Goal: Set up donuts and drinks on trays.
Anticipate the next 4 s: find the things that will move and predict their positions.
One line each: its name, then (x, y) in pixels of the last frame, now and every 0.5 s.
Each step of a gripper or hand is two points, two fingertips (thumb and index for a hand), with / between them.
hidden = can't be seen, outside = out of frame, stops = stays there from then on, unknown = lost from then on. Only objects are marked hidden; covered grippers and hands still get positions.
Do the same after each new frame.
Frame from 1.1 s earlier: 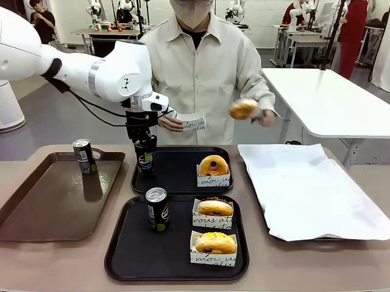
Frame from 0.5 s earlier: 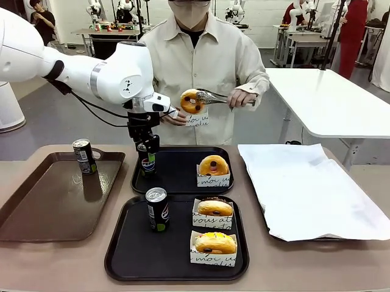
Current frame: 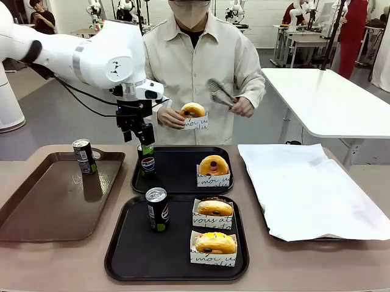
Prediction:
glazed donut: (193, 114) (211, 149) (212, 153) stops
white printed paper box: (194, 121) (211, 155) stops
metal tongs: (226, 97) (253, 98) (251, 100) (239, 102) (230, 102) (227, 103) (232, 107) (238, 110) (238, 111)
hand on the left: (180, 112)/(185, 119) (200, 147)/(204, 156) (195, 142)/(194, 150) outside outside outside outside outside outside
hand on the right: (233, 100)/(230, 111) (243, 105)/(239, 111) (241, 107)/(238, 113) (230, 110)/(227, 116) (223, 112)/(219, 117) (221, 114)/(217, 120) (226, 117)/(222, 123) (232, 119)/(229, 125) (232, 120)/(229, 125)
robot's left gripper: (147, 154)/(131, 142) (131, 153)/(111, 144) (114, 158)/(94, 147) (117, 157)/(98, 146) (81, 166)/(59, 166) (18, 139)/(10, 157) outside outside outside

